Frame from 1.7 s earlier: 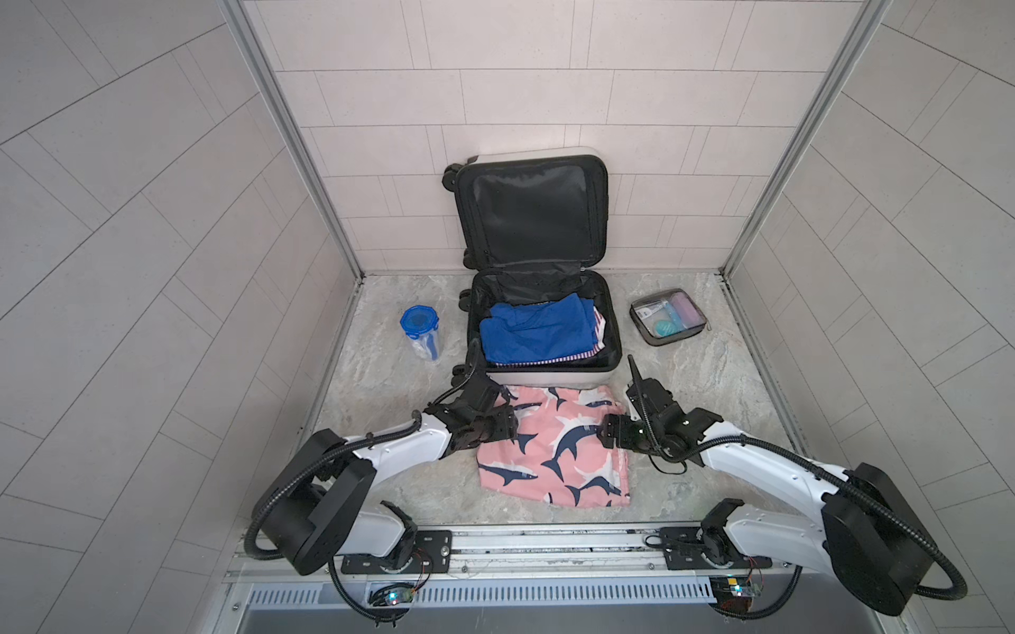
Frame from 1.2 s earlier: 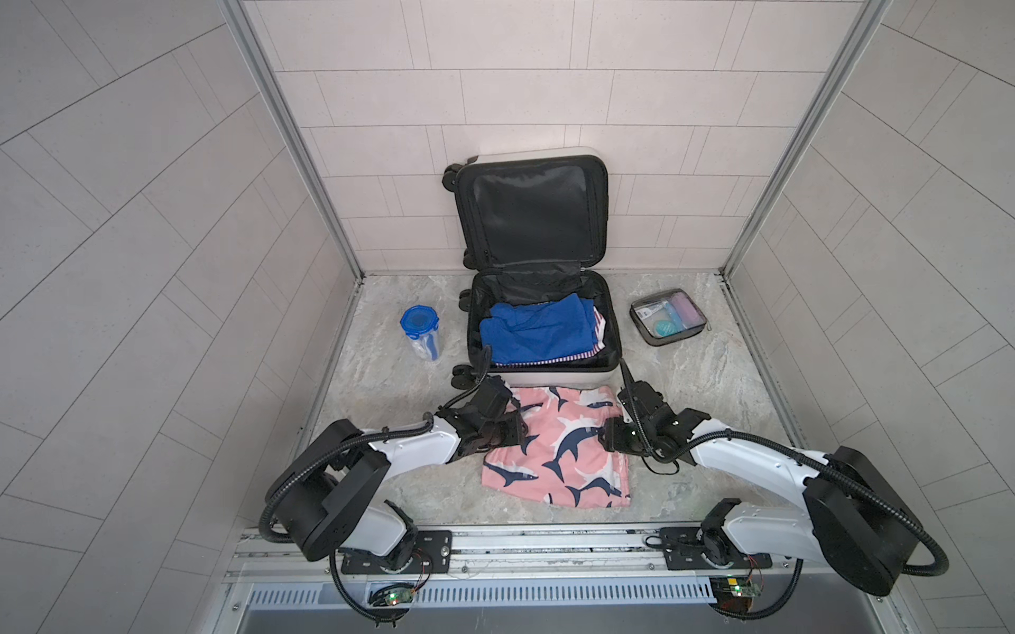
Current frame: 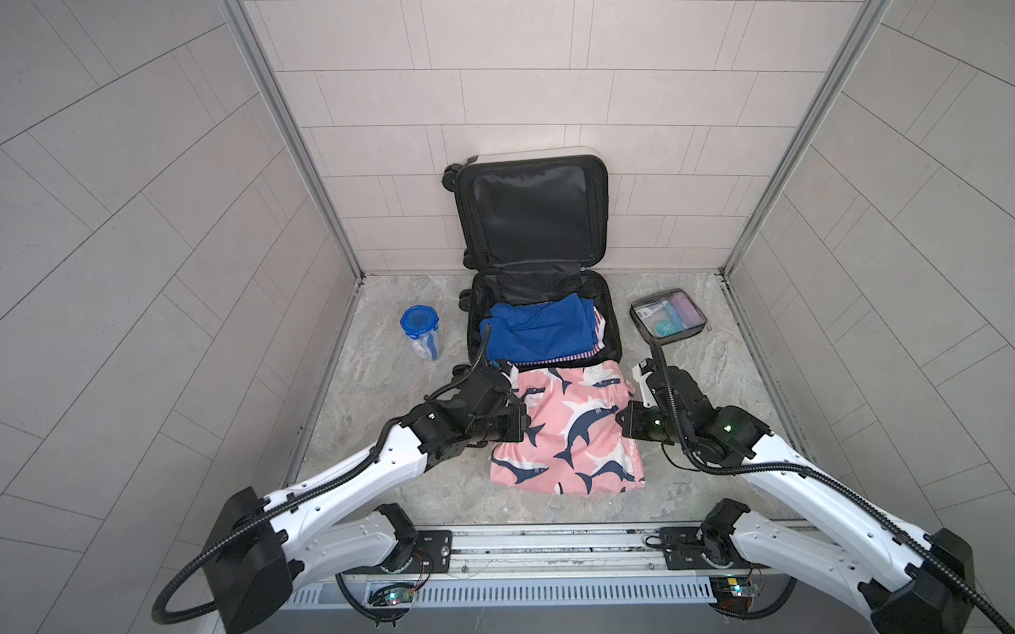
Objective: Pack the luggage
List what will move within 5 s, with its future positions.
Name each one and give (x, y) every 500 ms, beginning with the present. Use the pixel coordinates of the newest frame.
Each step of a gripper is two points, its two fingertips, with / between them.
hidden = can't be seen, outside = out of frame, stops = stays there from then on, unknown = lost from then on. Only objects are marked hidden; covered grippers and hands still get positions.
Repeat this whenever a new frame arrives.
pink shark-print shorts: (568, 428) (562, 386) (557, 343) (552, 301) (548, 310) (545, 318) stops
left gripper: (528, 420)/(527, 428) (525, 377)/(524, 385) (523, 334)/(522, 342) (520, 292)/(520, 300) (517, 300)/(517, 307) (513, 307)/(513, 315) (509, 298)/(506, 317) (499, 282)/(497, 301) (509, 293)/(508, 311) (514, 312)/(513, 327) (508, 295)/(506, 313)
right gripper: (617, 415)/(619, 423) (607, 371)/(608, 379) (598, 328)/(598, 335) (588, 284)/(588, 292) (584, 290)/(584, 298) (580, 297)/(580, 305) (579, 290)/(577, 307) (591, 278)/(591, 297) (584, 285)/(586, 302) (582, 298)/(583, 314) (592, 280)/(593, 298)

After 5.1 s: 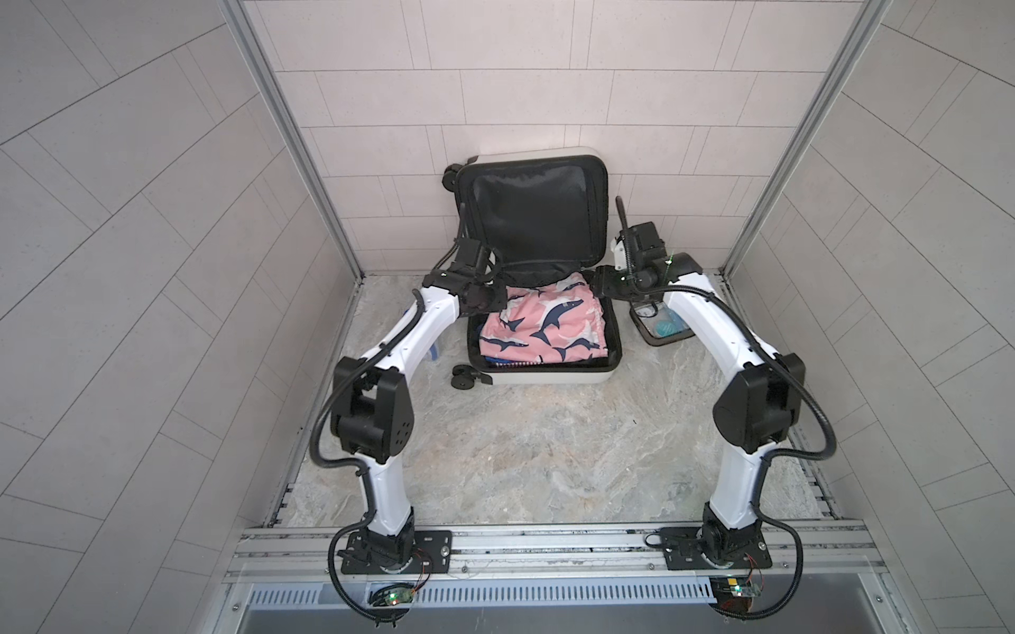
clear toiletry pouch with black trim: (668, 317) (668, 317) (668, 317) (668, 317) (668, 321) (670, 342) (672, 363) (634, 415) (611, 441) stops
left gripper: (506, 290)/(504, 309) (503, 301)/(500, 322) (541, 384)/(533, 405) (554, 402)/(545, 426) (549, 400)/(542, 424) (545, 396)/(538, 420) (541, 391)/(534, 417) (553, 395)/(546, 418) (577, 417)/(569, 437) (587, 426)/(579, 445) (594, 428)/(588, 438)
right gripper: (595, 274)/(596, 293) (657, 300)/(652, 317) (673, 319)/(677, 334) (670, 320)/(676, 334) (673, 329)/(677, 337) (678, 349)/(682, 357) (684, 369)/(687, 377) (657, 422)/(658, 431) (636, 439)/(634, 450) stops

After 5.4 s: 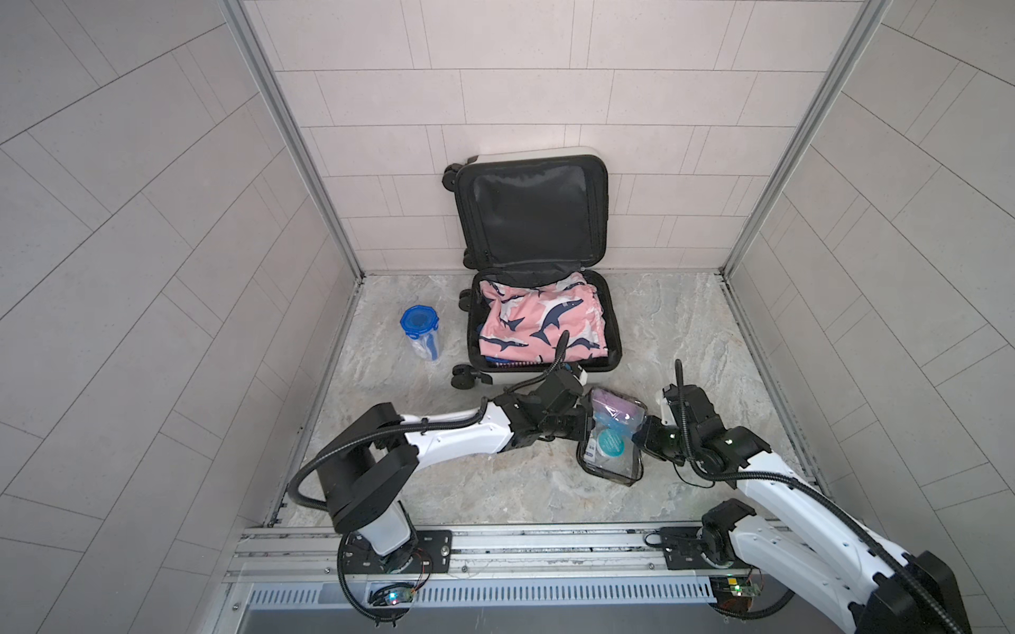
clear toiletry pouch with black trim: (612, 434) (603, 391) (582, 330) (579, 310) (577, 318) stops
left gripper: (590, 420)/(587, 430) (580, 393)/(577, 403) (562, 329)/(560, 338) (560, 305)/(558, 315) (557, 314)/(556, 323) (551, 307)/(550, 320) (543, 292)/(540, 310) (527, 281)/(524, 303) (480, 292)/(479, 315) (440, 305)/(445, 329) (444, 300)/(442, 324)
right gripper: (636, 434)/(638, 444) (625, 393)/(626, 401) (602, 322)/(604, 330) (596, 298)/(597, 306) (592, 307)/(593, 315) (592, 303)/(593, 313) (595, 290)/(596, 305) (598, 285)/(598, 304) (596, 315)/(598, 336) (562, 351)/(567, 375) (561, 358)/(568, 383)

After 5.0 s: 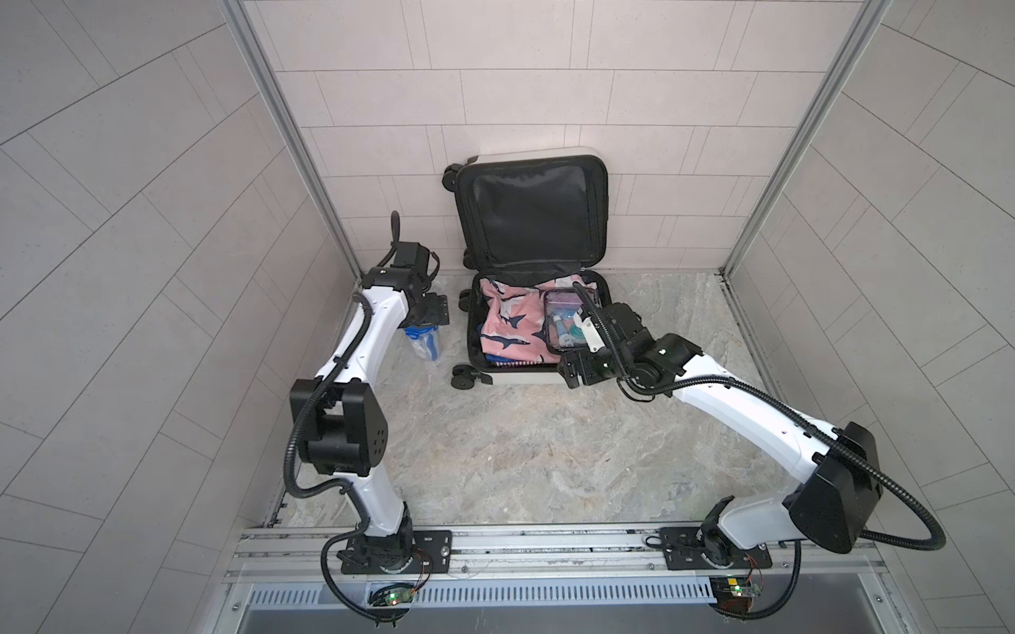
clear container with blue lid: (422, 331) (422, 331) (422, 331) (423, 331) (427, 331) (437, 305) (485, 320) (511, 337) (520, 329) (523, 315) (524, 314)
left gripper: (444, 300)/(442, 323) (440, 304)/(438, 328) (442, 307)/(439, 328) (442, 309)/(438, 328) (442, 309)/(438, 328) (442, 280)/(442, 302) (490, 293)/(487, 314) (519, 308)/(514, 327) (529, 297)/(522, 314) (535, 285)/(524, 301) (537, 279)/(528, 296)
right gripper: (561, 358)/(568, 384) (559, 362)/(568, 388) (557, 363)/(568, 388) (557, 363)/(568, 388) (560, 361)/(569, 387) (568, 353)/(576, 380) (581, 349)/(589, 375) (587, 347)/(595, 373) (589, 350)/(596, 376) (592, 352)/(598, 377) (598, 349)/(604, 374)

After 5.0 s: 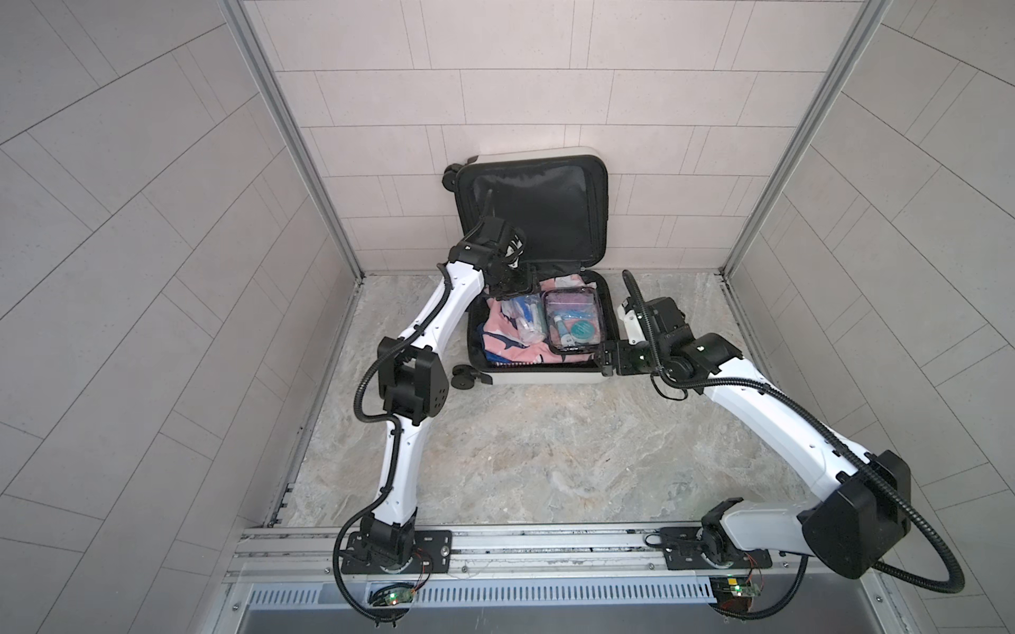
left gripper: (536, 277)/(527, 295) (553, 301)/(549, 319) (548, 309)/(540, 326) (545, 280)/(539, 302) (519, 254)/(514, 277) (468, 232)/(467, 254) (453, 220)/(453, 240) (463, 214)/(463, 233) (468, 206)/(468, 223) stops
right gripper: (598, 349)/(604, 374) (601, 349)/(606, 372) (606, 344)/(610, 370) (620, 319)/(620, 345) (623, 271)/(622, 297) (619, 233)/(616, 258) (611, 215)/(608, 237) (600, 207)/(600, 228) (598, 202)/(598, 222) (601, 202)/(601, 217) (607, 209)/(607, 220)

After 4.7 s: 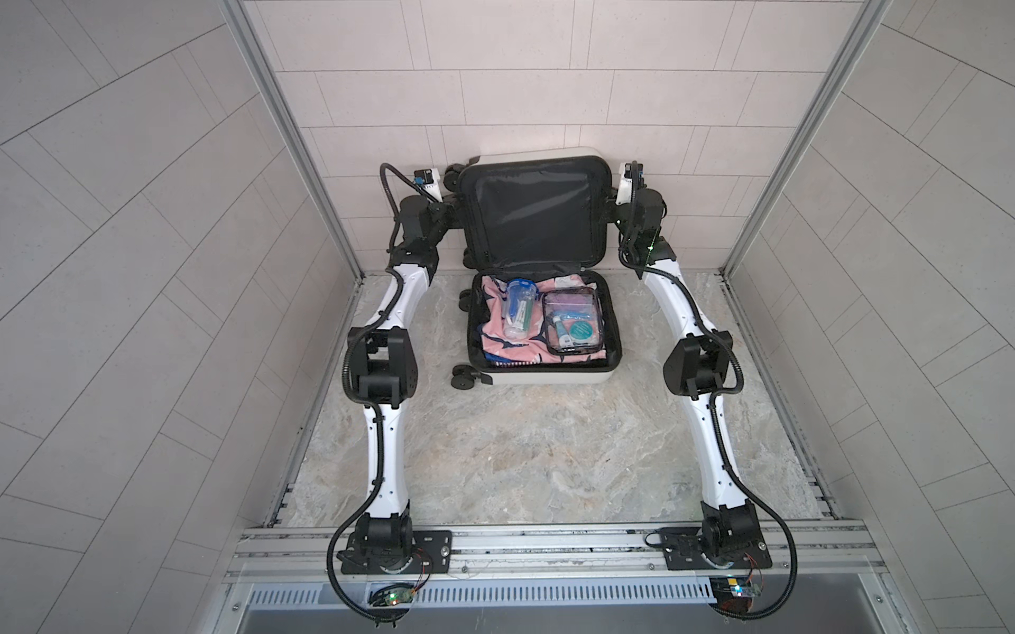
pink shark-print shorts: (544, 320) (543, 332) (542, 352) (542, 352) (542, 352) (542, 352) (542, 351) (540, 345) (538, 341) hidden hidden
clear toiletry pouch with black trim: (573, 320) (573, 333) (574, 353) (574, 353) (574, 353) (574, 353) (573, 352) (568, 341) (566, 334) hidden hidden
clear container with blue lid: (519, 307) (518, 321) (515, 341) (515, 341) (515, 341) (515, 341) (515, 340) (511, 334) (508, 331) hidden hidden
white hard-shell suitcase: (536, 268) (537, 281) (539, 300) (539, 302) (539, 307) (540, 314) (540, 321) (537, 330) stops
left gripper: (466, 206)/(466, 217) (466, 219)/(466, 231) (466, 235)/(466, 247) (462, 246)/(462, 258) (460, 258)/(460, 271) (458, 276)/(460, 289) (458, 295)/(461, 309) (467, 319)/(471, 336) (471, 349)/(476, 375) (473, 376)/(478, 410) (458, 374)/(461, 398)
right gripper: (604, 204)/(604, 216) (609, 219)/(609, 230) (615, 241)/(615, 254) (614, 259)/(613, 280) (592, 341)/(600, 369) (584, 389)/(593, 419) (580, 423)/(588, 454) (580, 406)/(584, 435) (583, 391)/(584, 418) (591, 390)/(590, 415) (617, 393)/(613, 417)

